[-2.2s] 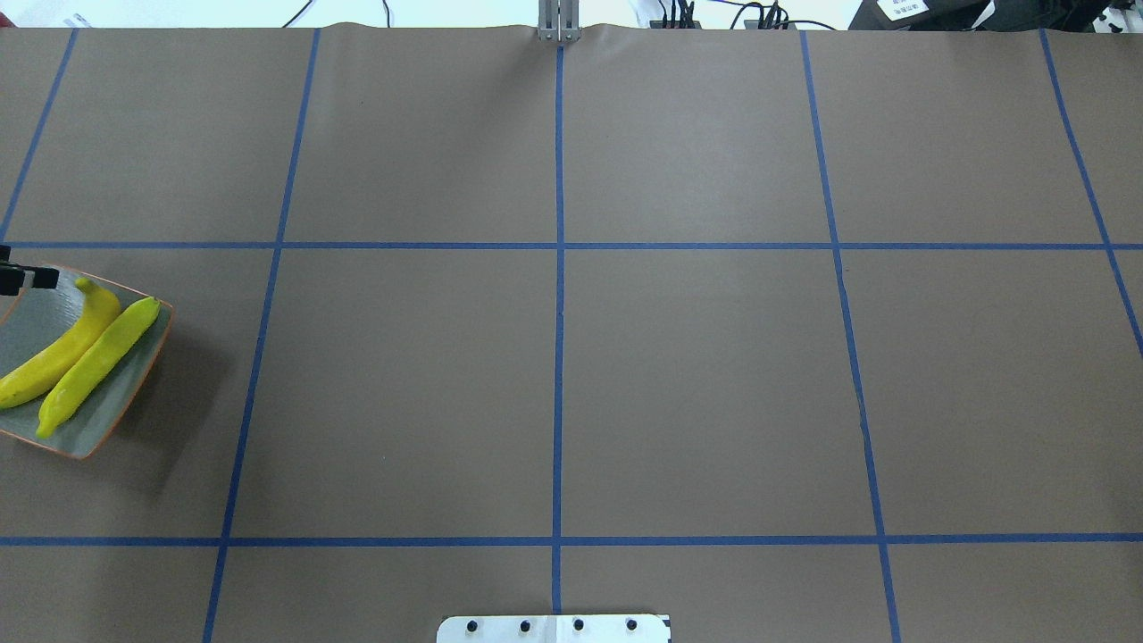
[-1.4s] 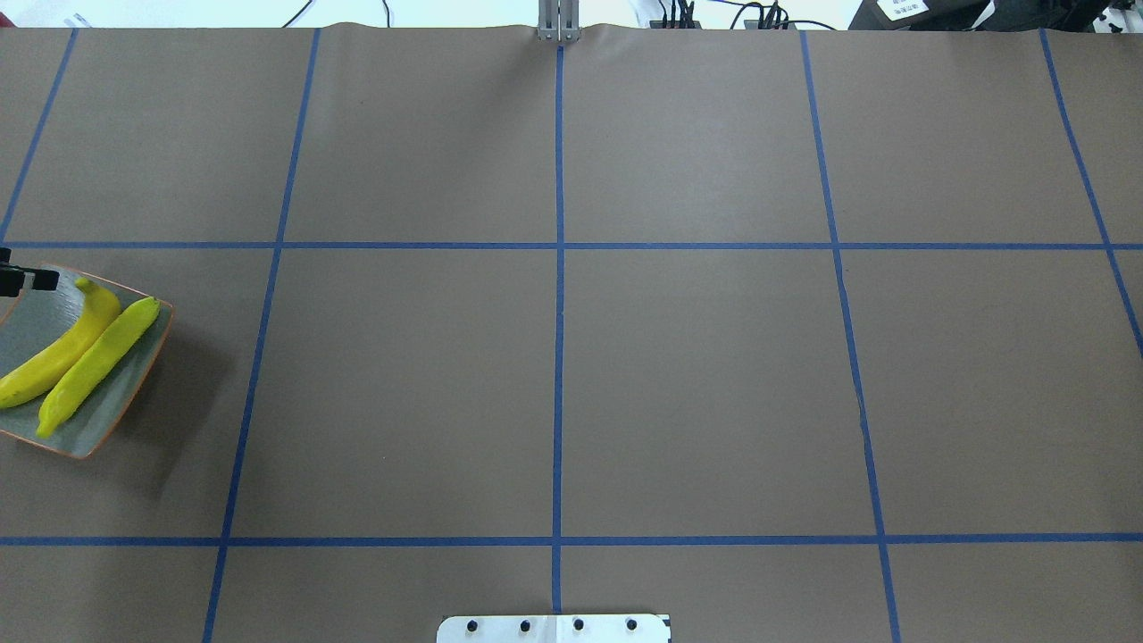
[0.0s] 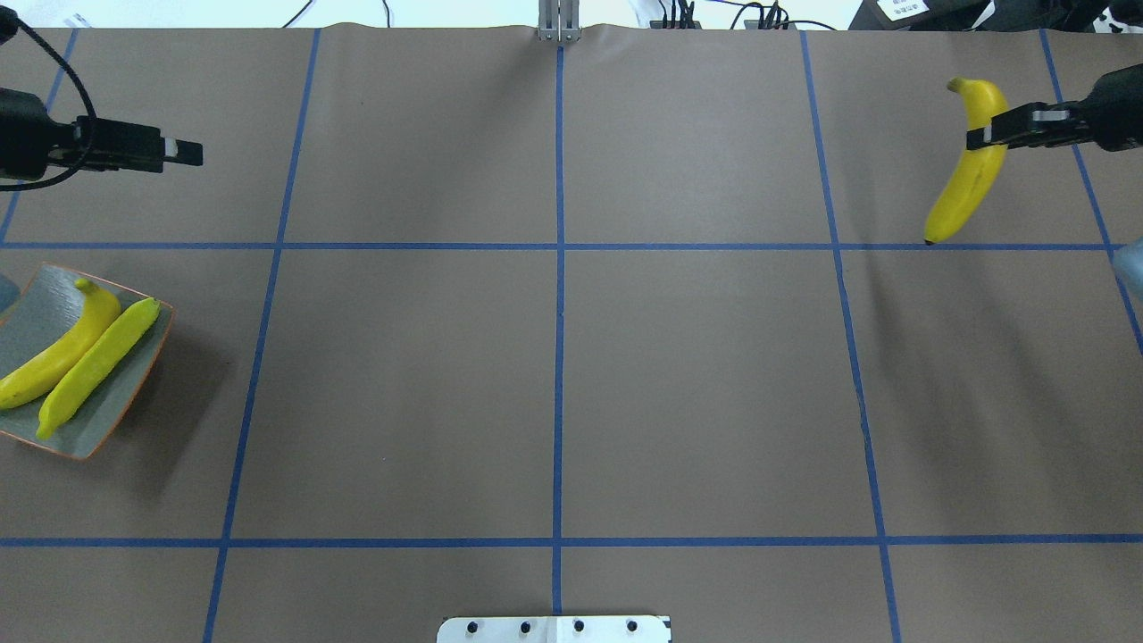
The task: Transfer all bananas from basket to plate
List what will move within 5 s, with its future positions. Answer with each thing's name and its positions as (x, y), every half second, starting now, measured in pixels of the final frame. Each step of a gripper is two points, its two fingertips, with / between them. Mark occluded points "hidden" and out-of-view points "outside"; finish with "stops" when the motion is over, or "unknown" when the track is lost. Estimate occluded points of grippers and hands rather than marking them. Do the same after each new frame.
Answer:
yellow banana: (970, 163) (734, 152) (586, 190) (512, 221) (488, 231) (471, 242) (447, 243) (405, 240) (231, 236) (57, 244) hidden
robot's left gripper: (193, 164)/(224, 155) (346, 166)/(378, 150) (394, 189)/(427, 176) (429, 234)/(460, 228) (453, 274)/(482, 275) (468, 278)/(489, 279) (475, 279)/(487, 281) (432, 290)/(443, 291) (254, 290)/(263, 293) (101, 300)/(113, 309) (17, 295)/(34, 310)
robot's right gripper: (959, 138)/(981, 141) (727, 115)/(750, 124) (577, 145)/(607, 161) (515, 165)/(547, 185) (486, 172)/(520, 192) (473, 182)/(508, 203) (454, 153)/(504, 184) (539, 108)/(608, 155) (714, 111)/(779, 140) (843, 155)/(910, 157) (936, 182)/(1003, 169)

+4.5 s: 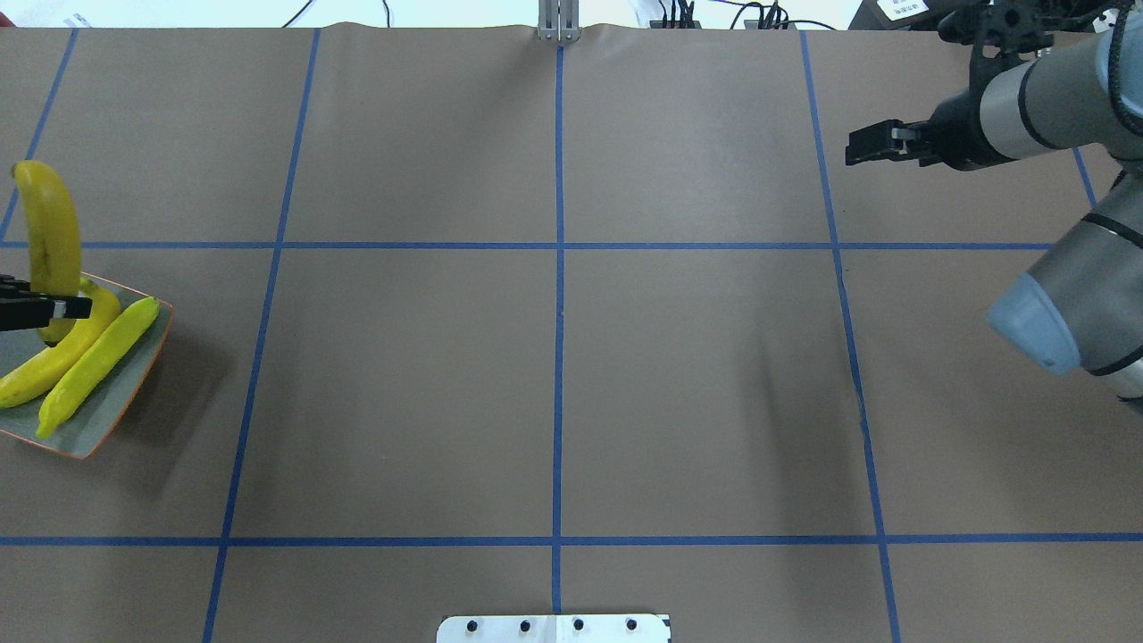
yellow banana: (52, 245) hidden hidden hidden (16, 290) (43, 327) stops
robot's left gripper: (98, 301)/(110, 309) (16, 295)/(33, 310) outside/(6, 321) outside/(8, 351) (0, 343)/(16, 364) outside/(24, 367) (19, 316)/(47, 362) (32, 301)/(62, 344) stops
robot's right gripper: (846, 156)/(914, 158) (936, 182)/(1003, 170) (945, 184)/(1011, 171) (945, 183)/(1012, 171) (945, 184)/(1012, 172) (945, 183)/(1012, 171) (1014, 187)/(1079, 174) outside outside outside outside

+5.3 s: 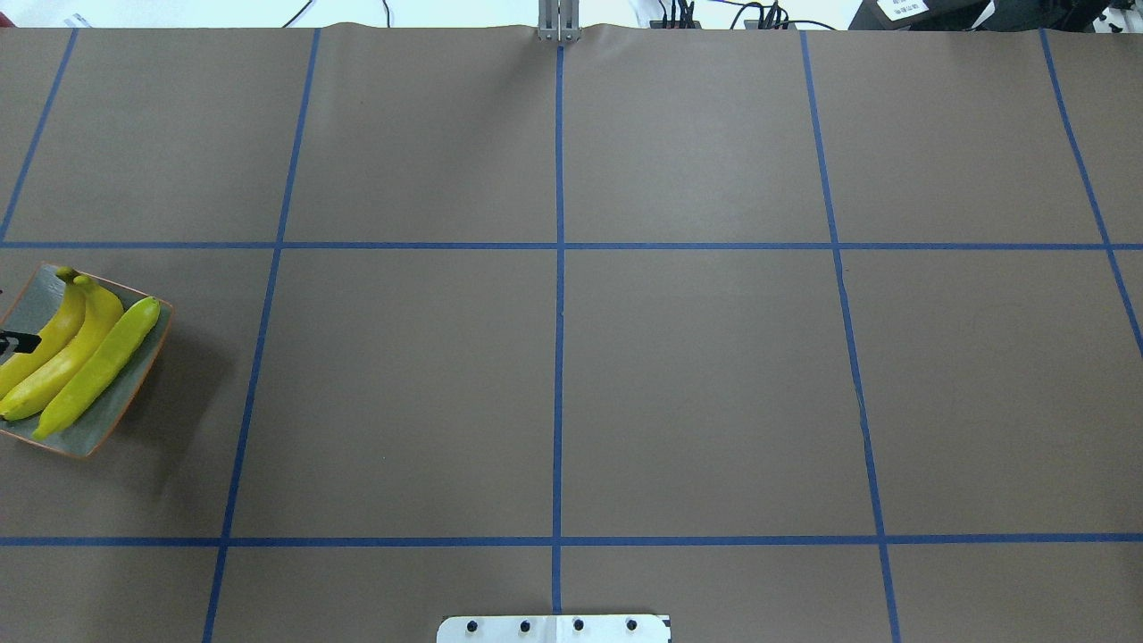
curved yellow banana: hidden hidden hidden hidden hidden (1110, 95) (871, 139) (658, 173) (540, 215) (479, 230) (464, 223)
robot's left gripper: (31, 302)/(60, 346) (30, 304)/(59, 347) (30, 305)/(59, 348) (30, 306)/(60, 348) (49, 284)/(84, 319) (132, 226)/(169, 236) (282, 194)/(317, 179) (369, 203)/(407, 181) (390, 216)/(429, 195) (404, 226)/(443, 208) (426, 261)/(464, 249)
robot's right gripper: outside outside outside outside outside outside (852, 98)/(883, 109) (649, 130)/(681, 146) (542, 165)/(576, 184) (489, 175)/(525, 195) (477, 167)/(514, 188)

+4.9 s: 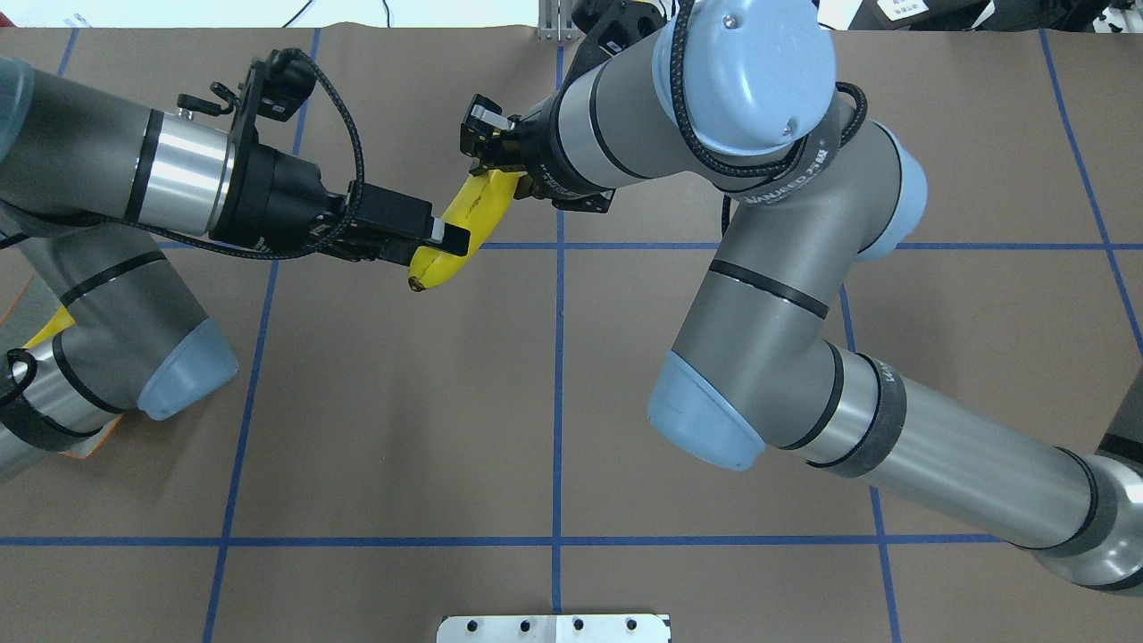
curved yellow banana: (464, 223) (464, 222) (468, 214) (445, 215) (355, 227) (208, 244) (65, 261) (15, 263) (23, 286) (27, 300) (27, 302)
robot's left gripper: (423, 256)/(462, 243) (445, 265)/(472, 258) (454, 258)/(471, 253) (440, 261)/(457, 256) (332, 302)/(346, 306) (189, 317)/(200, 333) (38, 309)/(50, 331) outside outside outside/(13, 377) outside/(25, 373)
robot's right gripper: (478, 168)/(514, 189) (476, 167)/(513, 188) (477, 166)/(515, 187) (520, 115)/(597, 159) (689, 116)/(760, 141) (796, 127)/(870, 136) (853, 134)/(929, 130) (874, 135)/(951, 125) stops

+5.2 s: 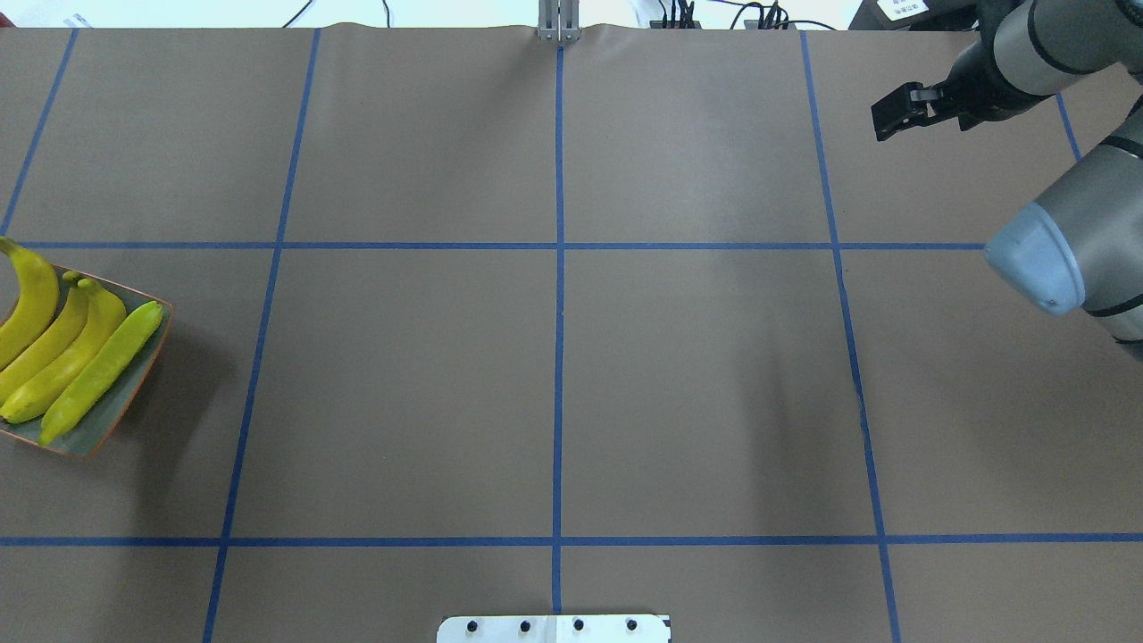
robot's left gripper: outside/(21, 340) outside outside outside outside outside outside outside outside stops
robot's right gripper: (882, 134)/(958, 123) (986, 141)/(1060, 125) (1114, 187)/outside outside outside outside outside outside outside outside outside

